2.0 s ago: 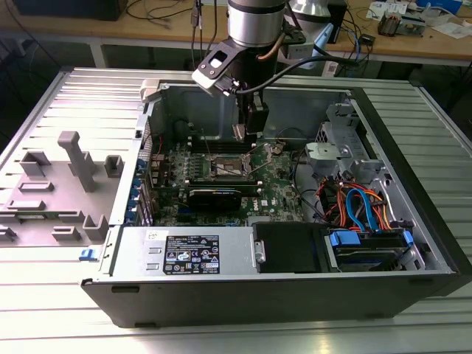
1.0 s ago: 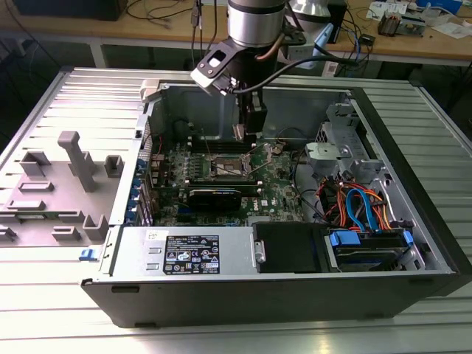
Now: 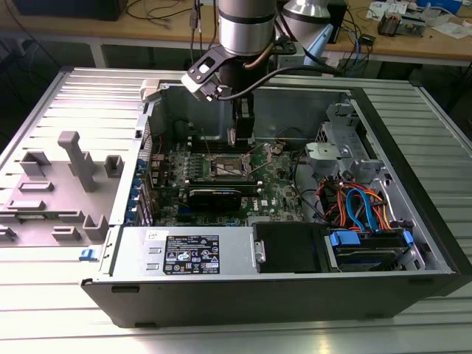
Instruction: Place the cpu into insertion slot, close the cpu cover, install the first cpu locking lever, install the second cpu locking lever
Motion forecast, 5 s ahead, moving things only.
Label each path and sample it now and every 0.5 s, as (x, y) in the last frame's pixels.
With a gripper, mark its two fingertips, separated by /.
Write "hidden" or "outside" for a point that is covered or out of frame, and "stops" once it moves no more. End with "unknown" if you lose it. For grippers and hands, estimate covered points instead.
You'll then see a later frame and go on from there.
silver CPU chip: (239, 141) (237, 142) (237, 143) (237, 143) (237, 145) (237, 147) (236, 149) (236, 150) stops
gripper: (241, 145)/(239, 129) (239, 147)/(237, 132) (238, 148)/(237, 132) (238, 148)/(237, 132) (238, 148)/(237, 133) (238, 150)/(236, 134) (237, 153)/(236, 138) (237, 155)/(235, 140) stops

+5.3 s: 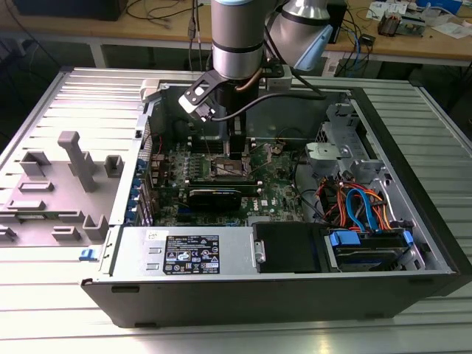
silver CPU chip: (234, 153) (234, 153) (233, 155) (232, 157) (232, 158) (231, 159) (230, 160) (229, 161) stops
gripper: (235, 157)/(234, 142) (235, 157)/(234, 142) (235, 159)/(234, 143) (233, 162)/(232, 147) (232, 163)/(231, 148) (232, 164)/(230, 149) (232, 166)/(230, 151) (230, 167)/(229, 152) (228, 169)/(227, 154) (228, 172)/(227, 157) (228, 173)/(227, 158)

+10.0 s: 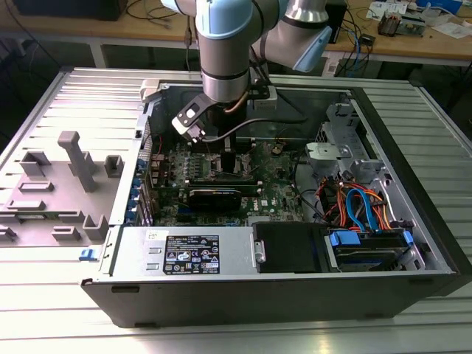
gripper: (227, 172)/(226, 154) (228, 169)/(227, 151) (227, 161)/(227, 157) (227, 159)/(227, 159) (227, 159)/(227, 159) (227, 158)/(227, 158) (227, 157)/(227, 157) stops

